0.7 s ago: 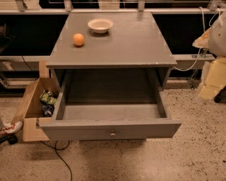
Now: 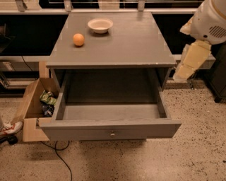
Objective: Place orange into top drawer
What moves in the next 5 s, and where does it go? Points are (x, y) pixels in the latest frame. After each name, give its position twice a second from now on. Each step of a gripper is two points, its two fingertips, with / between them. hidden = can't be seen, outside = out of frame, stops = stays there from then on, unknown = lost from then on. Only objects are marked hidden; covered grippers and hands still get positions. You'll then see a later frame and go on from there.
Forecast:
robot gripper: (177, 80)/(180, 30) (154, 63)/(168, 27) (136, 57)/(153, 28) (120, 55)/(137, 29) (104, 53)/(122, 31) (101, 53)/(118, 32) (95, 52)/(109, 31) (86, 50)/(101, 31) (76, 51)/(89, 31) (72, 49)/(85, 33) (69, 46)/(79, 35)

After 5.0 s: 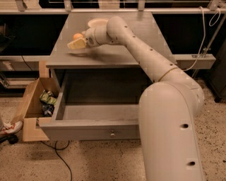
orange: (79, 39) (79, 37) (80, 36) (81, 35) (84, 36) (87, 40) (94, 54) (99, 71) (100, 92) (102, 94) (104, 98)
robot gripper: (69, 46)/(79, 35) (71, 43)/(80, 32) (74, 40)/(81, 30) (77, 39)/(82, 29) (80, 41)/(85, 30) (84, 45)/(88, 34) (90, 59)/(95, 47) (96, 76)/(101, 64) (96, 96)/(102, 85) (98, 98)/(103, 87) (101, 102)/(106, 92)

